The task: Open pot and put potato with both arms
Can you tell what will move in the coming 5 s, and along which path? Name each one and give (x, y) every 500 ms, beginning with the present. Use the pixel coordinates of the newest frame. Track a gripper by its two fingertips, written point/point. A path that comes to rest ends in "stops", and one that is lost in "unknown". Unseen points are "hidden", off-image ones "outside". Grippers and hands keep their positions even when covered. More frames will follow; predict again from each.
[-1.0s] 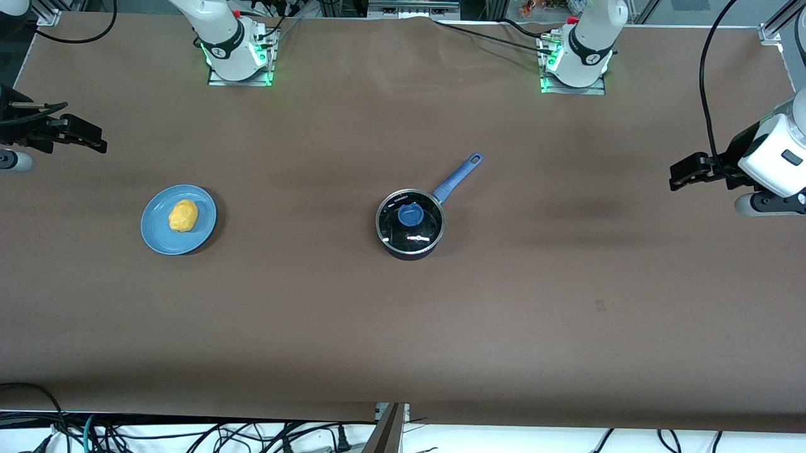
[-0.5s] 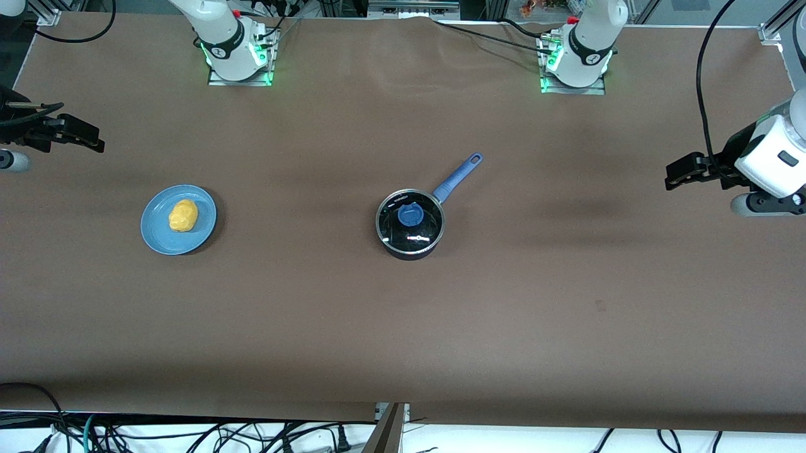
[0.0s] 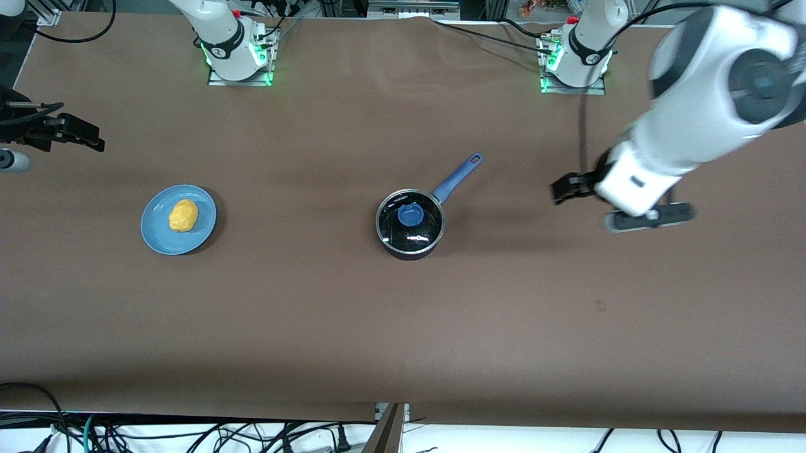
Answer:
glass lid with blue knob: (409, 220) (409, 220) (409, 220) (409, 220) (409, 220) (408, 222) (434, 239) (532, 262) (605, 270) (612, 265) (611, 263)
yellow potato: (183, 215) (183, 215) (183, 215) (183, 215) (183, 215) (183, 215) (183, 215) (182, 216) (174, 210) (174, 193) (261, 184)
robot's left gripper: (559, 199)/(604, 194) (440, 221)/(479, 213) (400, 215)/(436, 208) (394, 217)/(429, 211) (392, 217)/(421, 212) (395, 218)/(419, 214) (412, 225)/(438, 220) (523, 261)/(551, 263) (613, 263)/(638, 269) (608, 259)/(631, 264) (613, 252)/(648, 259)
robot's right gripper: (51, 146)/(100, 147) (51, 147)/(101, 147) (51, 147)/(101, 147) (51, 147)/(101, 147) (58, 150)/(106, 150) (108, 191)/(148, 191) (152, 207)/(185, 210) (165, 215)/(194, 218) (167, 217)/(188, 218) (160, 196)/(185, 199) (250, 183)/(274, 191)

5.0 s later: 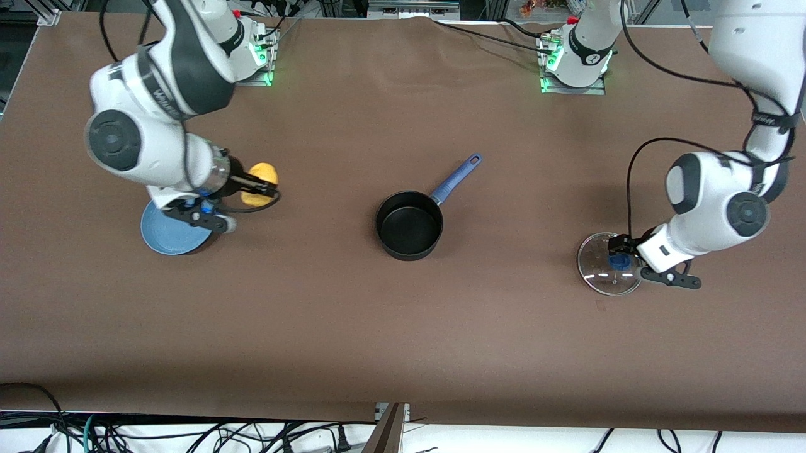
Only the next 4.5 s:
yellow potato: (259, 184) (280, 182) (281, 183) (283, 185) (349, 186) (390, 212) (403, 224) (425, 233) stops
robot's left gripper: (611, 253)/(645, 260) (651, 225)/(694, 231) (691, 190)/(742, 195) (689, 180)/(739, 181) (687, 181)/(737, 181) (680, 181)/(730, 181) stops
robot's right gripper: (244, 184)/(269, 192) (265, 182)/(290, 191) (268, 184)/(293, 193) (269, 186)/(293, 194) (332, 185)/(356, 193) (383, 212)/(404, 219) (395, 220)/(414, 227) (385, 220)/(416, 230) (288, 214)/(326, 226) (160, 210)/(205, 213)

